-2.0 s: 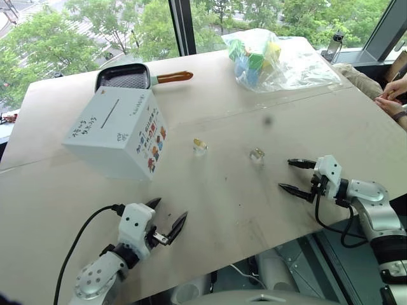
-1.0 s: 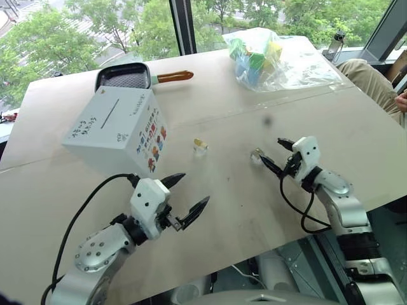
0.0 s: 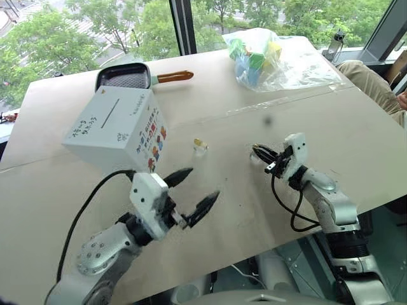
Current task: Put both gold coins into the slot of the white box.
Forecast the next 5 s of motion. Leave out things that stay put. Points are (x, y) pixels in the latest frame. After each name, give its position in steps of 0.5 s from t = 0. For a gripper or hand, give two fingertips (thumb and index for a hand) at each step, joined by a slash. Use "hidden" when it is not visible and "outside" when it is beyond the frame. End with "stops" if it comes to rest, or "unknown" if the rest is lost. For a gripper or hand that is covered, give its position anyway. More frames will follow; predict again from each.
gold coin: (258, 149) (235, 119) (222, 121) (220, 123) (220, 123) (220, 125) (221, 127) (205, 118) (166, 92) (127, 67) (83, 86)
left gripper: (193, 168)/(219, 191) (199, 132)/(210, 134) (208, 124)/(212, 124) (210, 123)/(213, 125) (211, 124)/(213, 126) (214, 126)/(216, 128) (216, 128)/(219, 130) (199, 118)/(201, 119) (158, 89)/(160, 91) (116, 61)/(119, 62) (74, 80)/(76, 81)
right gripper: (252, 148)/(256, 145) (231, 117)/(233, 115) (218, 118)/(221, 116) (217, 121)/(219, 119) (217, 121)/(220, 118) (217, 123)/(220, 121) (217, 125)/(220, 123) (220, 121)/(223, 118) (226, 106)/(228, 102) (232, 91)/(234, 86) (229, 80)/(232, 77)
hand on the left: (402, 95)/(397, 97) (395, 85)/(388, 90) (389, 89)/(381, 94) (389, 90)/(381, 94) (392, 78)/(384, 82) (393, 78)/(386, 82) (398, 77)/(395, 76) (401, 82)/(399, 79) (397, 87)/(393, 88) (394, 92)/(387, 97) (394, 96)/(386, 101)
hand on the right: (399, 99)/(398, 102) (391, 90)/(387, 95) (384, 94)/(380, 98) (385, 96)/(381, 100) (389, 83)/(385, 88) (390, 82)/(386, 87) (394, 84)/(390, 90) (396, 87)/(392, 93) (392, 93)/(388, 98) (389, 99)/(384, 104) (389, 101)/(385, 106)

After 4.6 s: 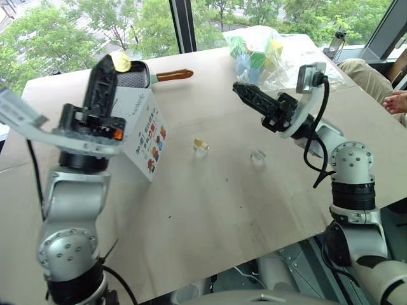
gold coin: (120, 62) (74, 91) (86, 108) (97, 110) (104, 110) (109, 110) (111, 109) (110, 109) (112, 109) (121, 108) (123, 109)
left gripper: (108, 55)/(111, 57) (65, 86)/(67, 88) (79, 103)/(81, 104) (91, 104)/(93, 106) (98, 105)/(100, 107) (103, 106)/(106, 107) (106, 104)/(108, 105) (104, 105)/(107, 106) (106, 104)/(109, 105) (116, 104)/(118, 105) (118, 105)/(120, 106)
right gripper: (233, 88)/(235, 83) (228, 78)/(231, 75) (226, 88)/(230, 83) (226, 98)/(230, 90) (226, 110)/(231, 99) (225, 117)/(229, 102) (220, 112)/(224, 95) (219, 110)/(223, 93) stops
hand on the left: (394, 93)/(385, 99) (394, 97)/(387, 102) (394, 99)/(387, 103) (397, 99)/(390, 102) (400, 99)/(394, 103) (401, 90)/(395, 96) (402, 96)/(397, 100) (398, 95)/(391, 100) (401, 95)/(395, 100) (402, 100)/(396, 104) (402, 100)/(396, 105)
hand on the right: (388, 100)/(383, 105) (390, 102)/(386, 106) (391, 104)/(388, 107) (393, 104)/(390, 107) (396, 104)/(393, 107) (399, 98)/(396, 101) (399, 103)/(397, 106) (395, 102)/(391, 106) (397, 105)/(393, 109) stops

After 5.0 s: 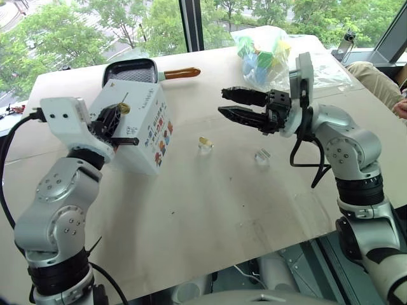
gold coin: (123, 109) (121, 108) (113, 107) (112, 107) (107, 108) (106, 109) (108, 109) (110, 109) (112, 110) hidden hidden
left gripper: (118, 105)/(120, 106) (115, 103)/(118, 104) (111, 101)/(113, 102) (108, 102)/(111, 104) (103, 103)/(106, 104) (105, 102)/(107, 104) (107, 102)/(110, 104) (108, 104)/(111, 105) (110, 106)/(113, 107) (95, 102)/(127, 102) (151, 134)/(177, 147)
right gripper: (218, 109)/(221, 92) (218, 109)/(221, 92) (218, 109)/(221, 92) (218, 109)/(221, 92) (218, 109)/(221, 92) (218, 109)/(221, 92) (218, 109)/(221, 92) (218, 109)/(221, 92) (218, 109)/(221, 92) (217, 110)/(221, 93) (214, 123)/(221, 109)
hand on the left: (402, 100)/(396, 105) (401, 99)/(396, 103) (401, 99)/(394, 104) (394, 100)/(387, 104) (397, 80)/(393, 86) (400, 91)/(394, 95) (401, 94)/(395, 98) (400, 95)/(395, 100) (400, 95)/(394, 100) (399, 97)/(393, 102) (397, 94)/(389, 98)
hand on the right: (397, 106)/(393, 110) (397, 107)/(394, 110) (396, 107)/(393, 111) (391, 105)/(387, 108) (390, 95)/(385, 101) (395, 101)/(391, 105) (396, 101)/(393, 104) (396, 102)/(393, 106) (396, 104)/(392, 108) (395, 105)/(392, 109) (392, 100)/(387, 104)

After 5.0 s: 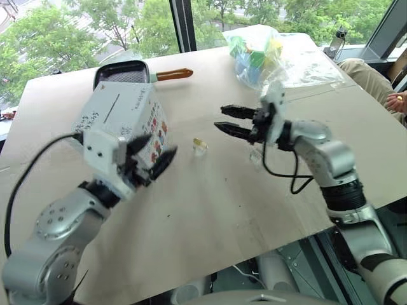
gold coin: (200, 142) (201, 142) (198, 142) (195, 142) (186, 125) (180, 116) (175, 123) (176, 128) stops
left gripper: (151, 134)/(177, 147) (133, 162)/(158, 176) (134, 166)/(158, 179) (129, 164)/(155, 175) (140, 153)/(163, 160) (149, 129)/(158, 129) (160, 118)/(164, 118) (165, 120)/(169, 121) (167, 120)/(171, 122) (170, 119)/(173, 121) (172, 118)/(175, 120)
right gripper: (214, 123)/(221, 109) (196, 145)/(205, 132) (191, 146)/(201, 135) (192, 142)/(194, 139) (186, 126)/(188, 123) (183, 118)/(185, 115) (180, 126)/(181, 122) (180, 130)/(182, 126) stops
hand on the left: (397, 94)/(389, 98) (399, 83)/(394, 88) (397, 90)/(392, 93) (391, 81)/(384, 88) (392, 90)/(385, 95) (393, 93)/(386, 96) (394, 93)/(387, 96) (395, 87)/(389, 90) (395, 81)/(389, 86) (394, 85)/(387, 90) (393, 90)/(386, 93)
hand on the right: (392, 100)/(387, 104) (392, 94)/(388, 100) (392, 98)/(387, 102) (390, 95)/(385, 100) (388, 98)/(383, 103) (388, 100)/(383, 104) (390, 100)/(386, 104) (391, 95)/(387, 99) (389, 91)/(385, 96) (388, 94)/(384, 99) (387, 97)/(383, 102)

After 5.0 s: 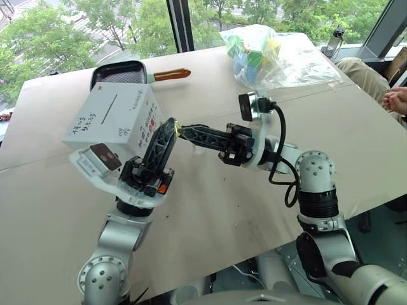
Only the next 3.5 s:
gold coin: (174, 128) (151, 112) (111, 79) hidden hidden hidden hidden hidden
left gripper: (172, 118)/(175, 120) (142, 99)/(145, 100) (102, 62)/(104, 64) (76, 76)/(79, 78) (100, 93)/(103, 95) (104, 100)/(107, 102) (87, 100)/(117, 100) (149, 93)/(186, 107)
right gripper: (177, 132)/(180, 127) (187, 125)/(189, 119) (194, 109)/(197, 94) (189, 97)/(195, 73) (188, 98)/(195, 74) (191, 104)/(197, 79) (191, 109)/(196, 85) (218, 130)/(222, 107)
hand on the left: (393, 90)/(386, 93) (393, 92)/(386, 96) (394, 93)/(387, 97) (396, 82)/(390, 86) (398, 85)/(392, 88) (399, 88)/(393, 91) (399, 83)/(393, 86) (401, 90)/(395, 93)
hand on the right: (387, 97)/(383, 102) (388, 99)/(383, 104) (390, 101)/(387, 105) (390, 91)/(387, 97) (393, 93)/(389, 97) (392, 93)/(388, 97) (397, 92)/(394, 96) (396, 96)/(393, 100)

